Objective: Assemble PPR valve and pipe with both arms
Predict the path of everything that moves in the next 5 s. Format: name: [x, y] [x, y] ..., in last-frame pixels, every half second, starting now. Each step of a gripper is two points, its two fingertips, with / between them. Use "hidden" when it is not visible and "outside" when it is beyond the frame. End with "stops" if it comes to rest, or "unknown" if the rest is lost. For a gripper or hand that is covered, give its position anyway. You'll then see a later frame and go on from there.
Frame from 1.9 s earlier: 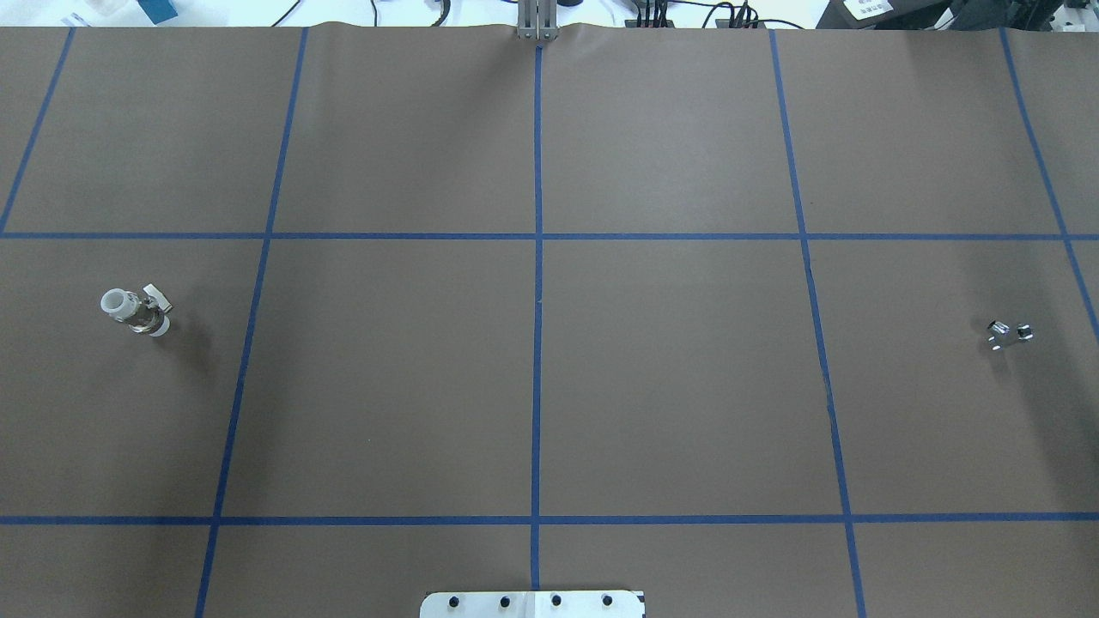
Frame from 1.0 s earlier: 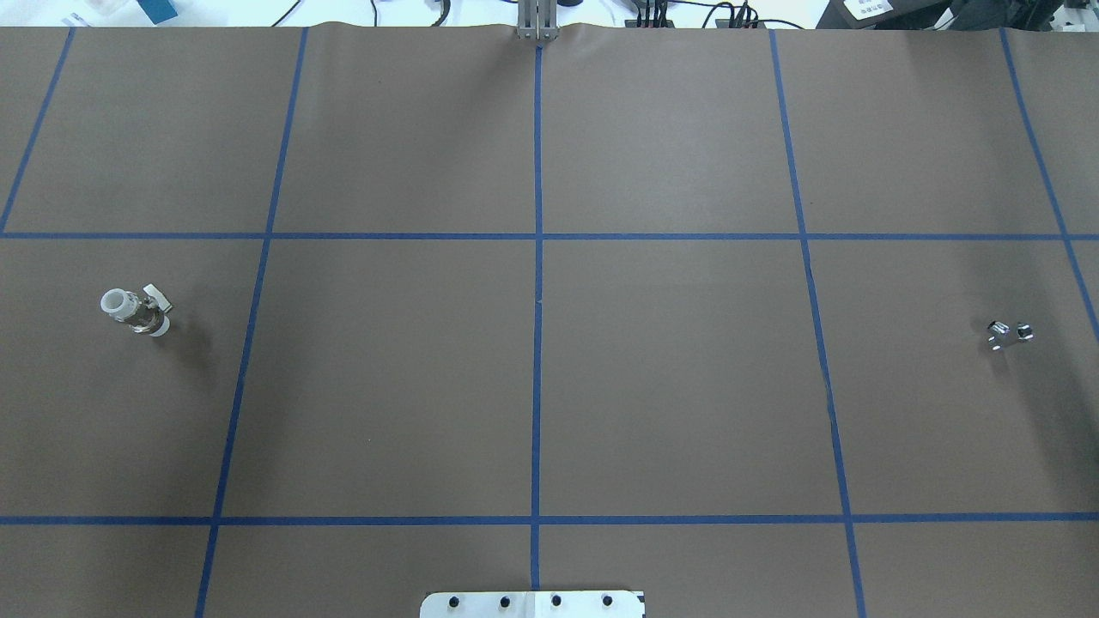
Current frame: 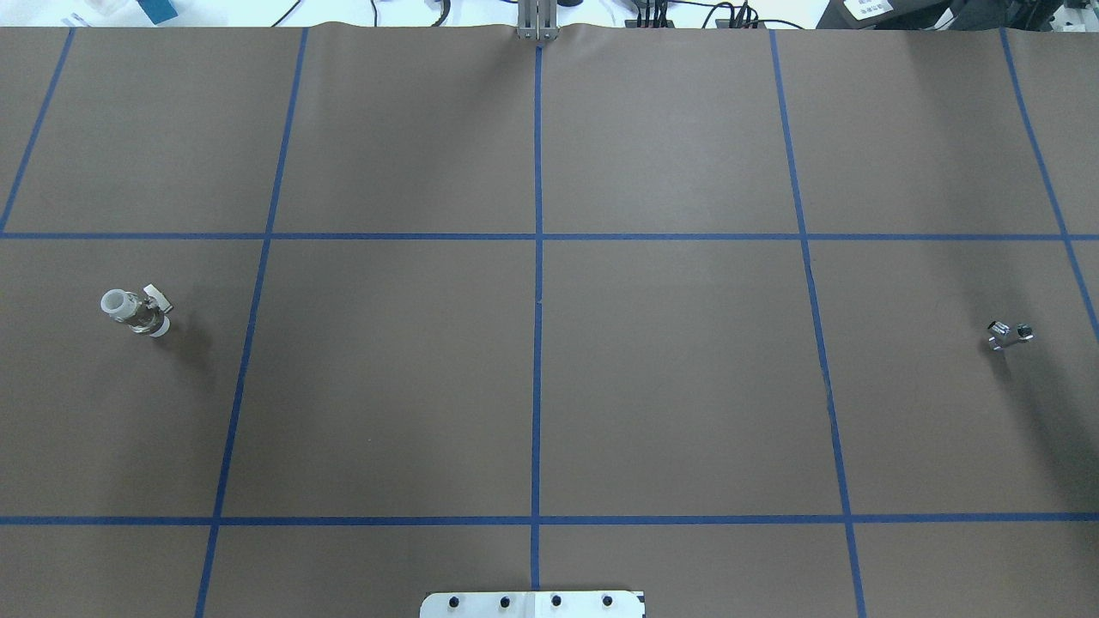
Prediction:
white PPR valve: [137, 312] [137, 312] [137, 312] [137, 312] [137, 312] [137, 312] [137, 312] [137, 312] [183, 287] [234, 259] [341, 273]
robot's left gripper: outside [21, 205]/[71, 228] [101, 265]/[157, 285] [105, 292]/[162, 313] [102, 298]/[158, 320] [104, 299]/[156, 319] [111, 299]/[157, 316] [123, 303]/[151, 314] [144, 288]/[172, 299] [224, 249]/[254, 258] [385, 273]/[417, 277]

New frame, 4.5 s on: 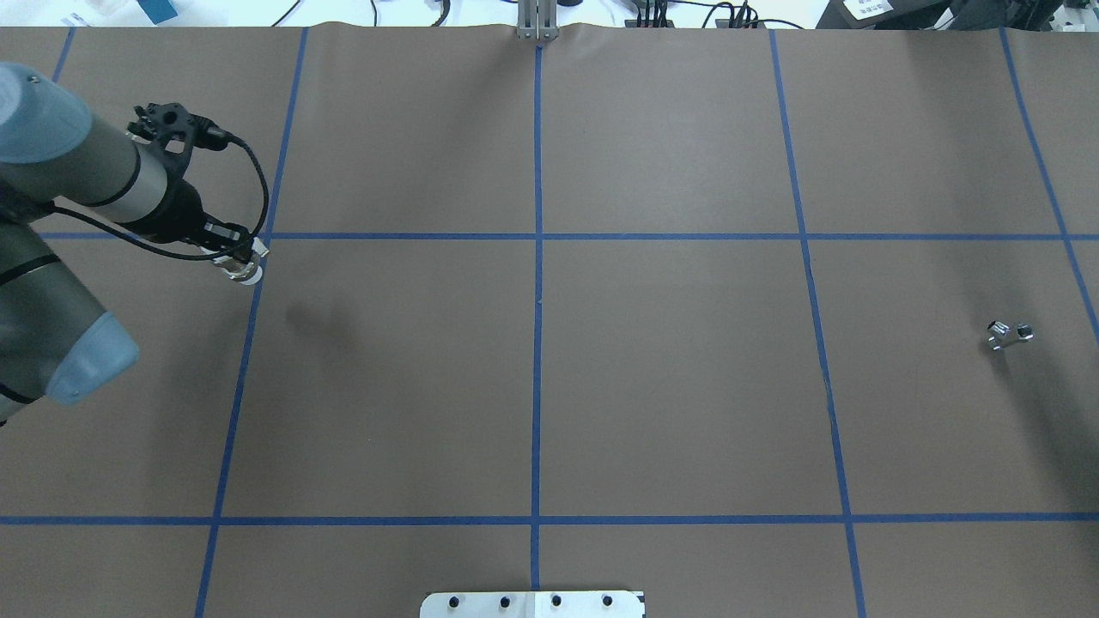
white PPR valve: [232, 259] [340, 273] [447, 287] [531, 299] [541, 302] stops
robot's left gripper: [223, 249]/[252, 258] [383, 273]/[414, 277] [479, 278]/[511, 277] [516, 295]/[547, 290] [525, 298]/[556, 292] [523, 298]/[555, 293] [511, 295]/[563, 288] [471, 273]/[544, 272] [238, 213]/[316, 237] outside outside
robot's right gripper: outside outside outside outside outside outside outside outside outside [1095, 242]/outside [1052, 304]/outside

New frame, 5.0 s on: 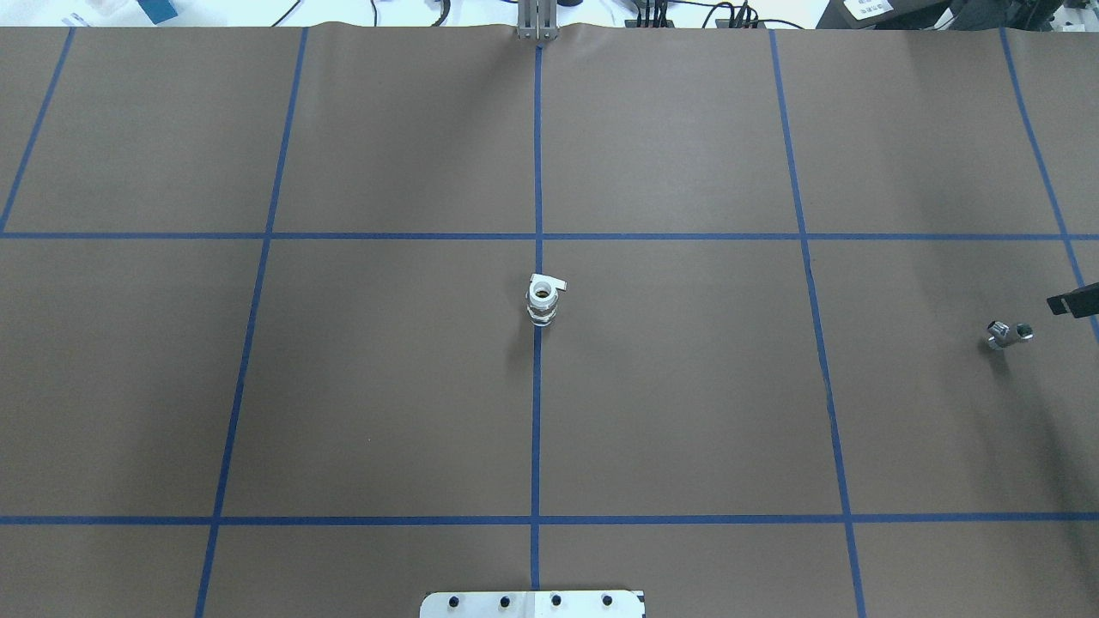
small chrome pipe fitting: [1010, 335] [1010, 335] [1010, 335] [1010, 335] [1009, 334] [1004, 330] [1000, 326] [978, 308] [945, 264] [878, 206] [751, 207]
robot's right gripper: [1049, 308]/outside [1027, 335]/[1075, 305] [1004, 345]/[1050, 314] [997, 352]/[1031, 327] [1001, 351]/[1026, 333] [1003, 350]/[1025, 334] [1005, 344]/[1017, 334] [979, 322]/[992, 313] [946, 278]/[961, 271] [882, 213]/[900, 209] [736, 208]/[757, 209]

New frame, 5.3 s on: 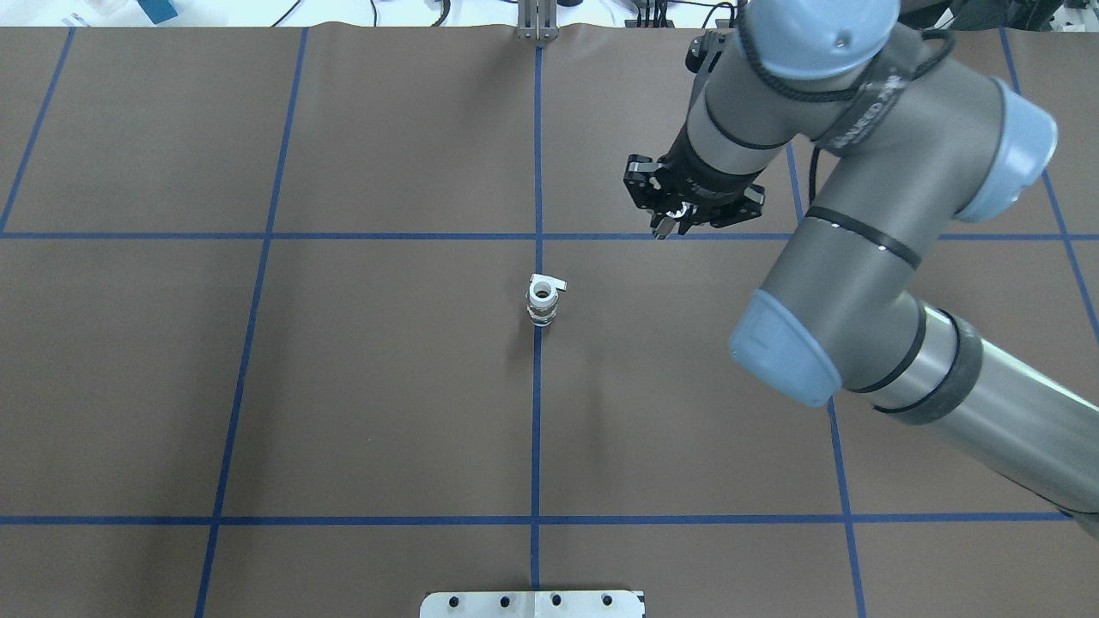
small chrome pipe fitting: [666, 221] [589, 242] hidden hidden hidden hidden hidden hidden hidden hidden hidden
robot's right gripper: [653, 222]/[675, 228] [569, 245]/[589, 255] [530, 273]/[548, 283] [519, 263]/[537, 272] [521, 266]/[539, 275] [529, 269]/[547, 278] [529, 276]/[547, 285] [527, 286]/[545, 294] stops

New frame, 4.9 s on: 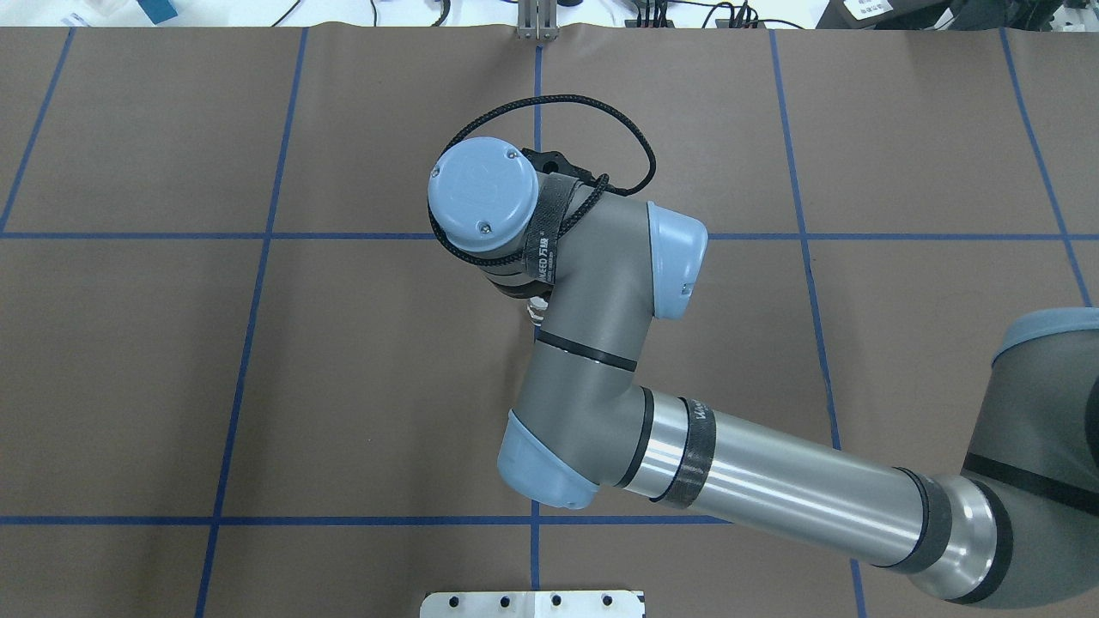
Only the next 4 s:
robot's right gripper: [528, 287]/[547, 295] [525, 284]/[553, 295] [509, 253]/[576, 276] [599, 162]/[671, 179] [811, 110]/[887, 106] [1045, 147]/outside outside outside outside

